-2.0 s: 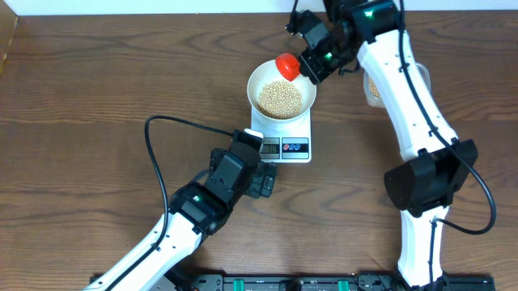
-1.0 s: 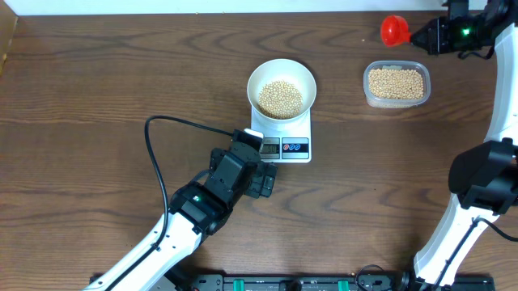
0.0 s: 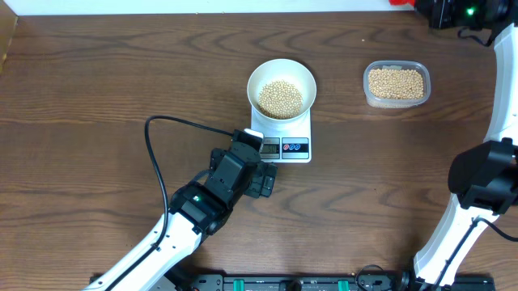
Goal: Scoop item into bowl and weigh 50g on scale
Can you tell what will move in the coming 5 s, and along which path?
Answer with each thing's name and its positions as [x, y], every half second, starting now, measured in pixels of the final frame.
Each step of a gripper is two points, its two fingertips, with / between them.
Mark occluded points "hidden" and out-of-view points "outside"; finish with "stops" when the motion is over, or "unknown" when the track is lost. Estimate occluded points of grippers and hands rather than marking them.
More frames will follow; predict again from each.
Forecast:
red plastic scoop: [406, 2] hidden hidden hidden hidden [432, 44] [424, 54] [402, 73] [389, 87] [395, 92] [399, 94]
robot's right gripper: [418, 1]/[418, 1] outside outside outside [431, 10]/[431, 10] [437, 48]/[437, 48] [426, 60]/[426, 60] [405, 73]/[405, 73] [384, 88]/[386, 90] [398, 91]/[414, 111] [419, 90]/[441, 114]

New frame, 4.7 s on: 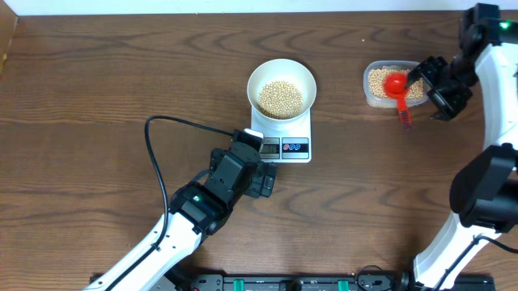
robot's right gripper: [408, 88]/[431, 115] [430, 79]/[455, 103] [471, 72]/[512, 107] [501, 90]/outside [450, 111]/[506, 122] [421, 150]/[471, 157] [409, 159]/[455, 164] [403, 161]/[448, 165] stops

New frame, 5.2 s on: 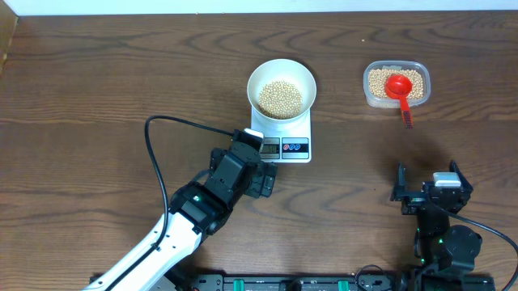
robot's left gripper: [235, 152]/[272, 165] [235, 152]/[272, 165] [203, 149]/[242, 156] [159, 150]/[199, 145] [147, 159]/[186, 152] [151, 168]/[189, 160] stops

